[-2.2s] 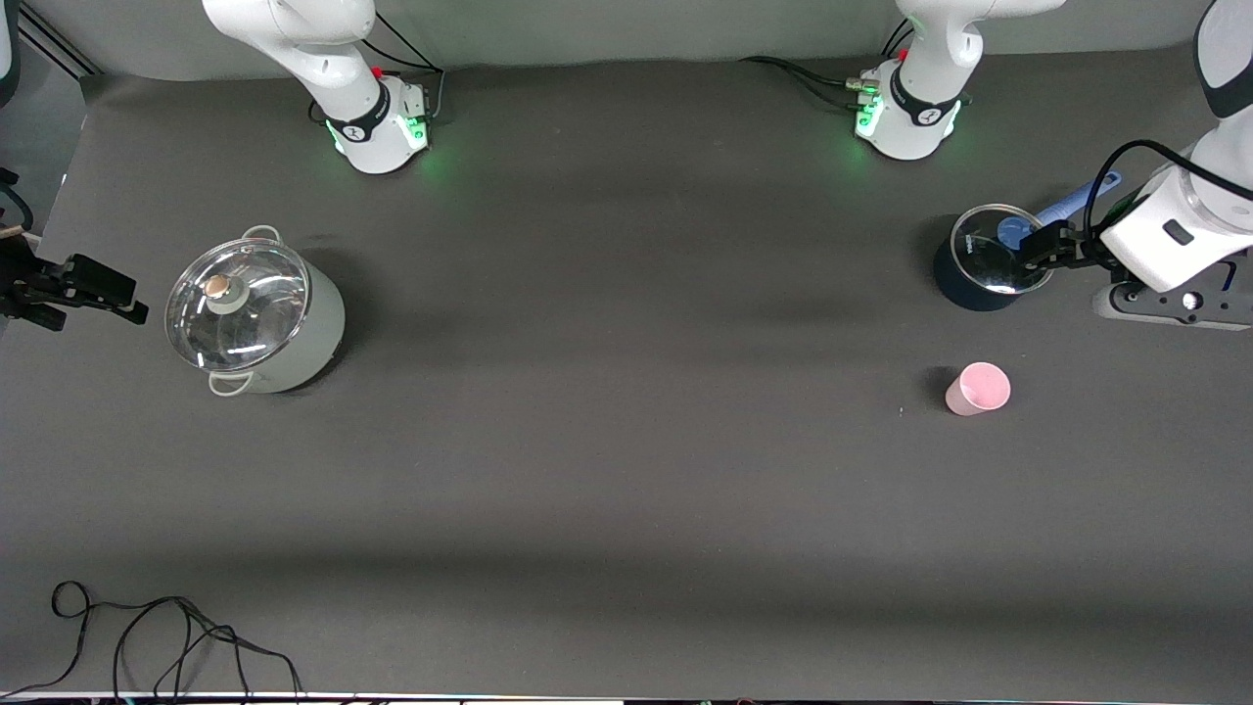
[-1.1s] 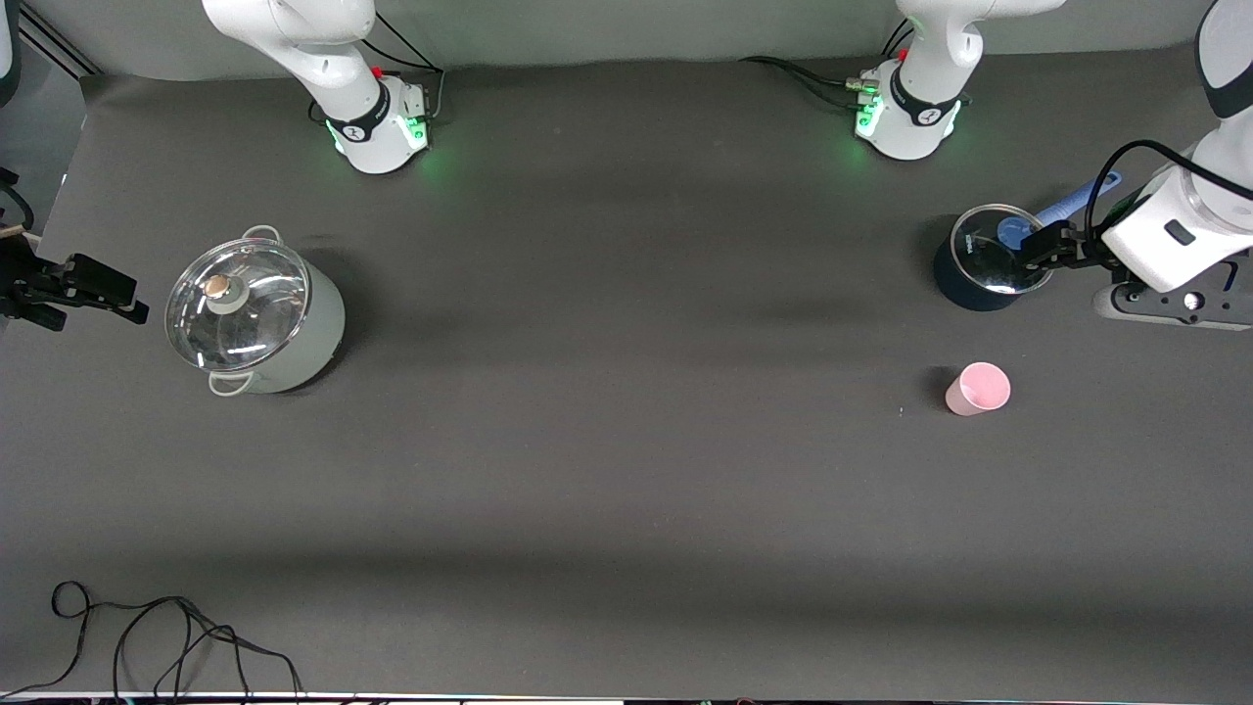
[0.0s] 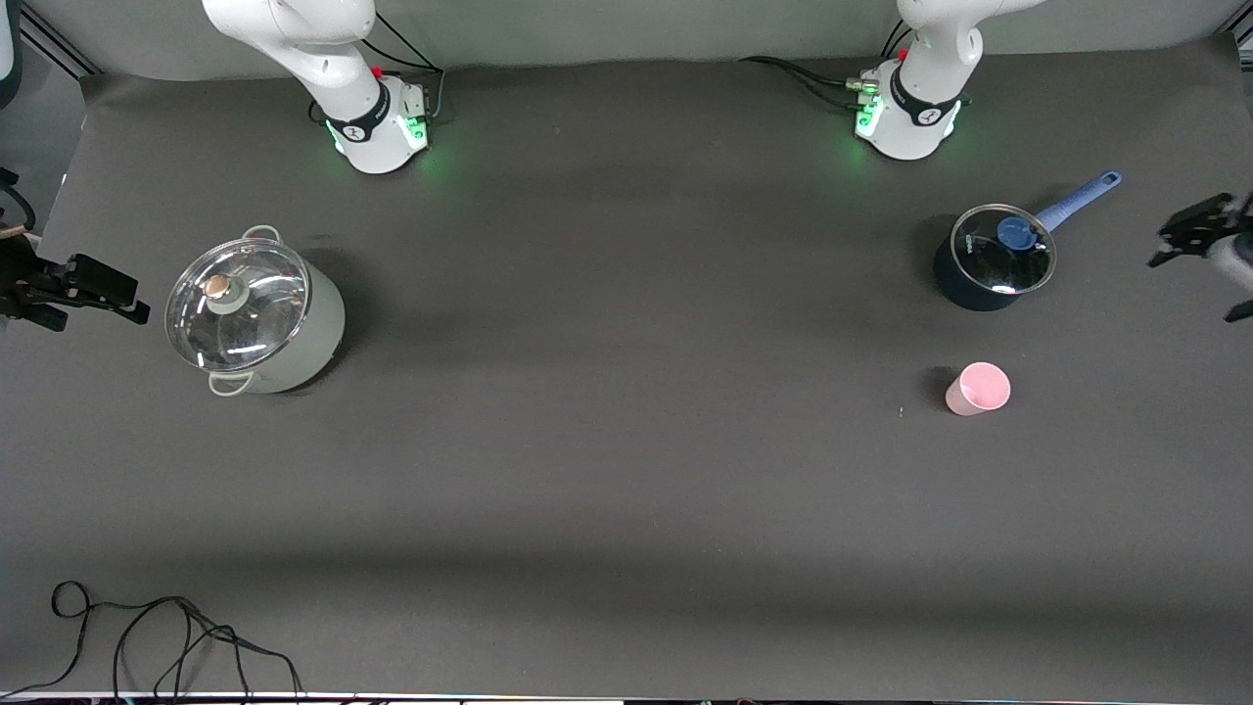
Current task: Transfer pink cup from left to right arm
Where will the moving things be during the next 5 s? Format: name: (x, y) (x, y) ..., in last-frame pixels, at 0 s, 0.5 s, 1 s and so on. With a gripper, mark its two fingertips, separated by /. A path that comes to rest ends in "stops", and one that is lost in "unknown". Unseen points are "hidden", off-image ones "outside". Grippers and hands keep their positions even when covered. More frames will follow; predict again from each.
pink cup: (977, 388) (977, 388) (977, 388) (977, 388) (977, 388) (976, 387) (975, 386) (950, 392) (915, 402) (796, 444) (712, 437)
robot's left gripper: (1153, 264)/(1223, 314) (1207, 294)/(1247, 358) (1171, 339)/(1196, 396) (1095, 362)/(1115, 412) (1037, 365)/(1053, 414) (989, 361)/(997, 411) (971, 367)/(979, 416) (950, 380)/(956, 416) (901, 387)/(905, 423) (772, 436)/(780, 476) (679, 461)/(694, 506)
robot's right gripper: (67, 323)/(143, 317) (67, 324)/(143, 318) (68, 324)/(144, 318) (68, 324)/(144, 318) (69, 325)/(144, 319) (69, 325)/(145, 319) (70, 325)/(145, 319) (69, 325)/(145, 319) (69, 325)/(144, 319) (69, 320)/(142, 322) (116, 247)/(170, 285)

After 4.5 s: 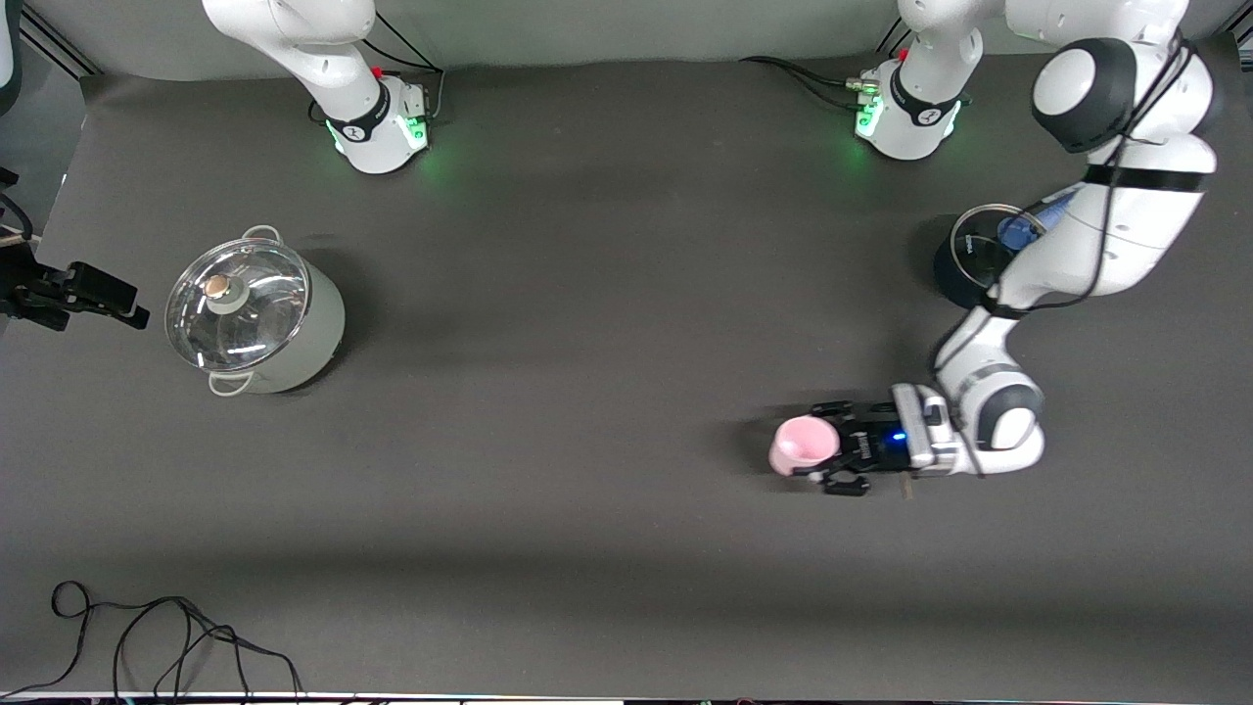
pink cup: (803, 445) (718, 438) (634, 431) (539, 406) (479, 369) (462, 354) (460, 352) (460, 352) (460, 352) (462, 353) (471, 362)
robot's left gripper: (782, 432)/(789, 471) (686, 461)/(700, 505) (620, 439)/(639, 488) (519, 397)/(543, 446) (459, 357)/(483, 404) (444, 345)/(471, 391) (444, 345)/(471, 391) (443, 345)/(471, 390) (444, 346)/(472, 392) (447, 347)/(479, 400) (452, 347)/(489, 408)
robot's right gripper: (68, 322)/(142, 322) (106, 251)/(162, 287) (192, 221)/(242, 265) (237, 242)/(290, 285) (310, 284)/(365, 328) (375, 293)/(432, 334) (395, 304)/(451, 346) (407, 317)/(461, 357) (428, 332)/(450, 348) (442, 340)/(448, 345) (446, 342)/(452, 346)

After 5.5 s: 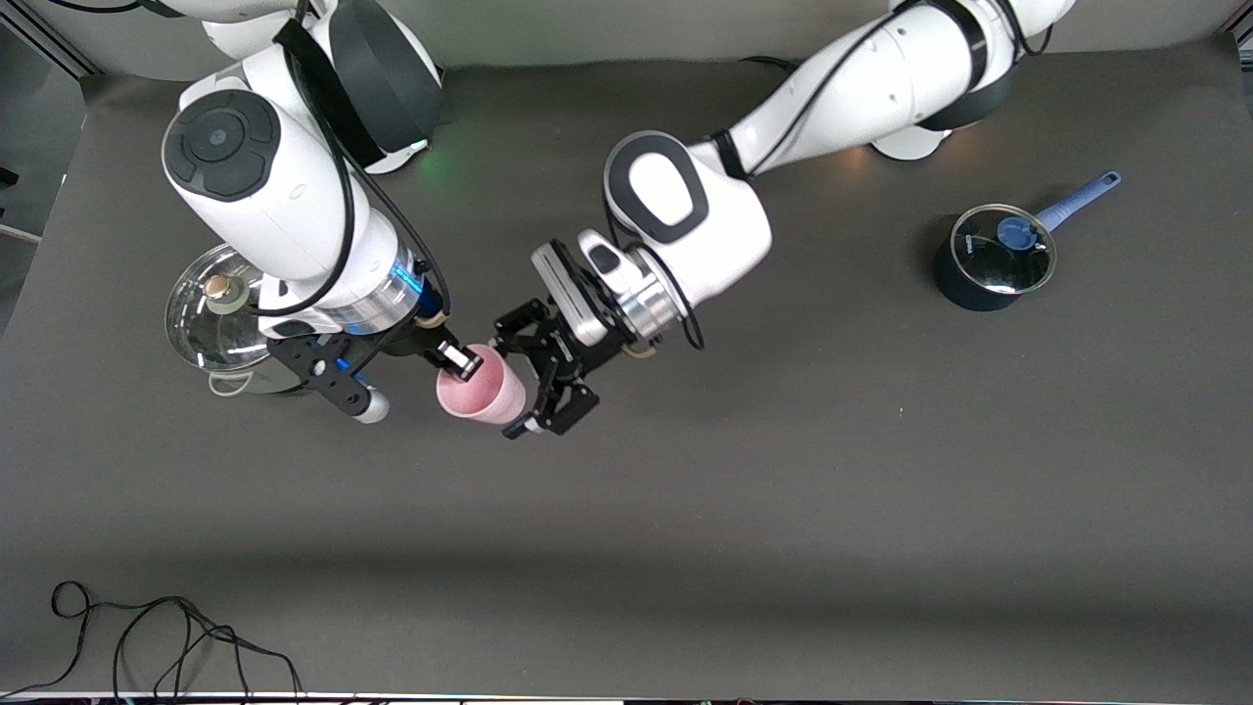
pink cup: (482, 386) (387, 414) (292, 442) (152, 446) (114, 457) (158, 477) (224, 487) (244, 490) stops
robot's left gripper: (473, 372)/(503, 434) (580, 434)/(609, 502) (668, 389)/(682, 460) (847, 320)/(836, 388) (1010, 212)/(990, 287) (1073, 152)/(1092, 235) (1079, 171)/(1151, 225) (1090, 219)/(1178, 244) (1157, 267)/outside (1196, 283)/outside (1113, 273)/(1205, 278)
robot's right gripper: (459, 368)/(465, 372) (427, 370)/(430, 371) (338, 410)/(341, 412) (103, 447)/(106, 448) (22, 431)/(26, 431) (141, 490)/(144, 489) (207, 493)/(209, 493) (219, 495)/(226, 493) (190, 504)/(233, 495) (106, 473)/(167, 462) (2, 386)/(77, 383)

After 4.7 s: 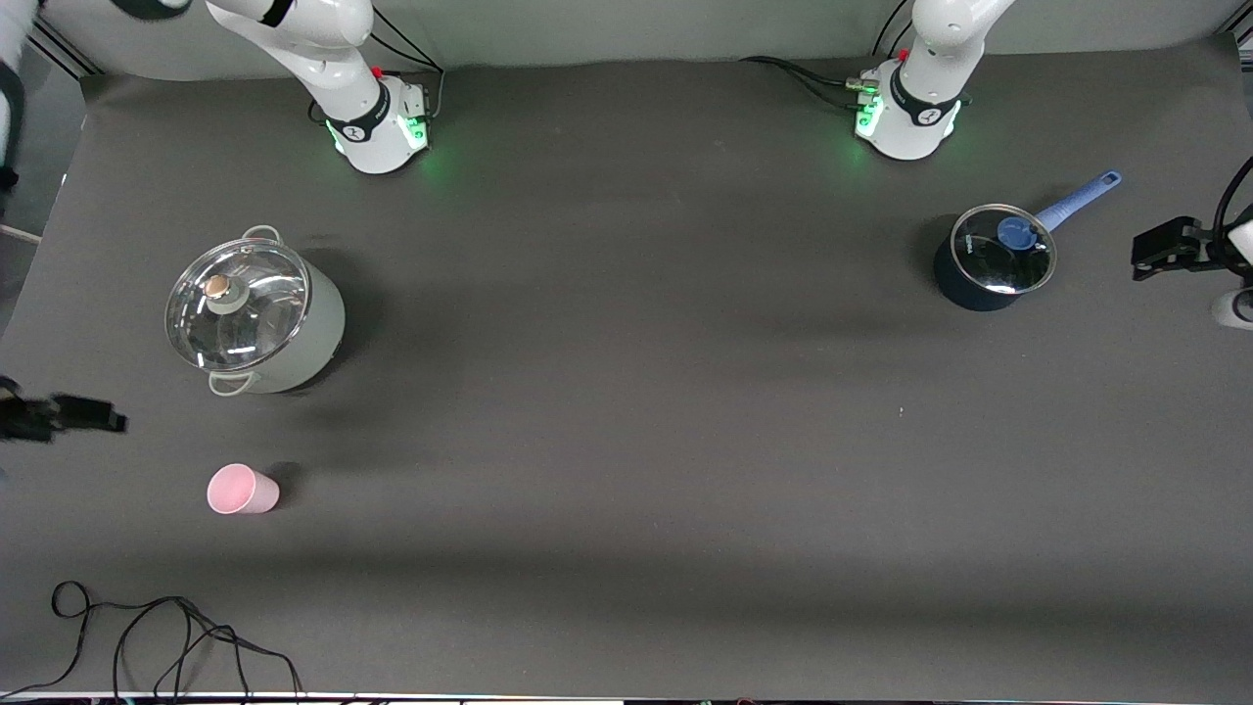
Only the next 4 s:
robot's left gripper: (1140, 273)/(1240, 287) (1080, 270)/(1169, 274) (1062, 269)/(1146, 275) (1043, 259)/(1130, 263) (1049, 275)/(1133, 274) (1046, 275)/(1130, 273) (1041, 283)/(1126, 285) (1055, 288)/(1141, 292) (1057, 294)/(1143, 297)
robot's right gripper: (51, 431)/(118, 423) (16, 352)/(91, 348) (80, 340)/(152, 338) (67, 336)/(142, 335) (62, 334)/(137, 333) (61, 327)/(137, 323) stops

